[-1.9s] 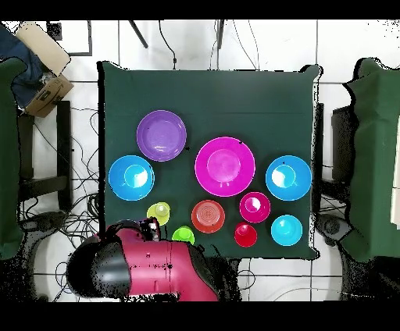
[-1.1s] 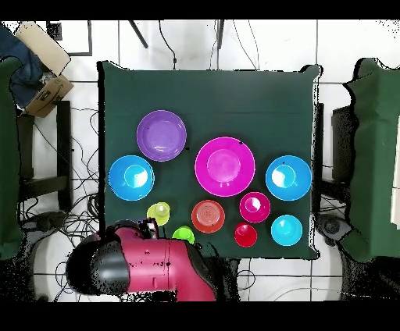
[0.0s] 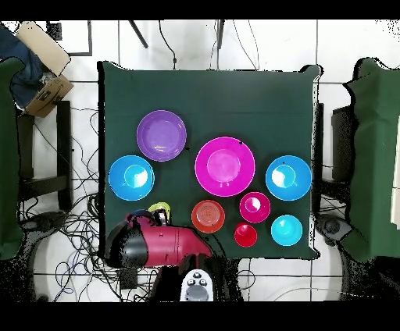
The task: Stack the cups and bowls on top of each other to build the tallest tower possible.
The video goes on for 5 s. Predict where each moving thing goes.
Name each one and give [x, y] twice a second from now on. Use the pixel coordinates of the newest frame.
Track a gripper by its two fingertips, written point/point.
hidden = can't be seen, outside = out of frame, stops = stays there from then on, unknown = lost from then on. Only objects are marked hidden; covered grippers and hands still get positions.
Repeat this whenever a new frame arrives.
gripper: [148, 212]/[161, 210] [160, 217]/[172, 215] [176, 217]/[188, 215] [181, 215]/[193, 213] [181, 213]/[193, 212] [182, 214]/[194, 212] [185, 214]/[197, 213] [182, 215]/[194, 213] [182, 215]/[194, 213] [179, 213]/[191, 210] [171, 210]/[182, 207]

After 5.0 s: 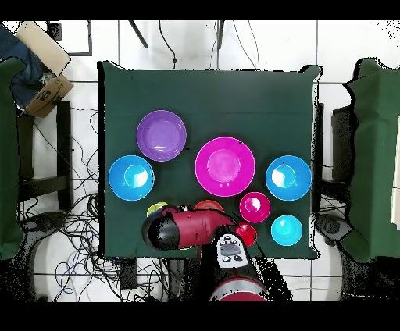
gripper: [171, 210]/[182, 207] [172, 210]/[184, 207] [179, 214]/[190, 210] [179, 217]/[191, 214] [179, 220]/[191, 217] [177, 216]/[189, 213] [174, 212]/[188, 210] [173, 218]/[187, 216] [170, 205]/[183, 202] [165, 188]/[178, 185] [164, 173]/[177, 171]

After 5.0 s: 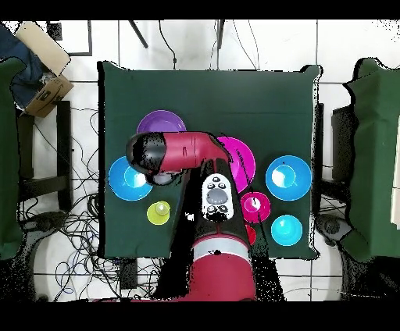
gripper: [164, 173]/[177, 171] [164, 164]/[177, 161] [162, 147]/[175, 144] [158, 134]/[171, 132] [159, 132]/[172, 130] [164, 129]/[176, 128] [166, 135]/[178, 133] [168, 135]/[180, 133] [169, 136]/[181, 135] stops

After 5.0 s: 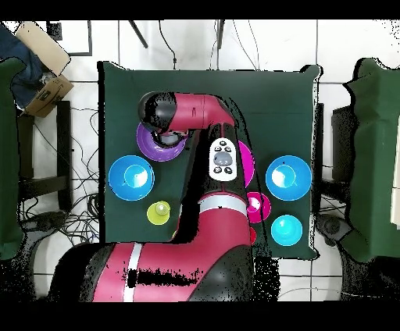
gripper: [169, 137]/[181, 136] [171, 139]/[183, 138] [174, 142]/[186, 140] [174, 138]/[187, 136] [175, 137]/[188, 136] [175, 143]/[188, 142] [175, 148]/[187, 147] [174, 154]/[187, 153] [173, 162]/[186, 161] [175, 133]/[188, 132] [179, 116]/[193, 115]

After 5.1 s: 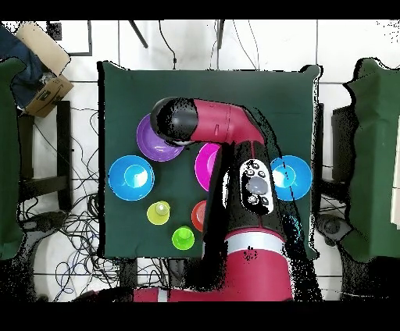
gripper: [178, 118]/[192, 118] [175, 124]/[188, 123] [176, 127]/[189, 126] [176, 130]/[189, 129] [176, 130]/[189, 129] [177, 132]/[189, 131] [176, 133]/[188, 132] [175, 134]/[187, 133] [175, 132]/[186, 131] [174, 130]/[186, 128] [174, 135]/[185, 133]

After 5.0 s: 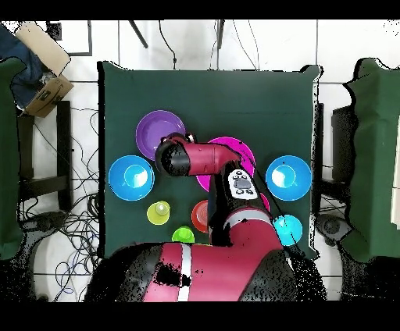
gripper: [174, 134]/[185, 132] [175, 138]/[186, 136] [176, 139]/[187, 137] [172, 142]/[183, 139] [172, 142]/[183, 140] [172, 142]/[183, 140] [172, 142]/[183, 140] [172, 142]/[183, 140] [175, 139]/[179, 138] stops

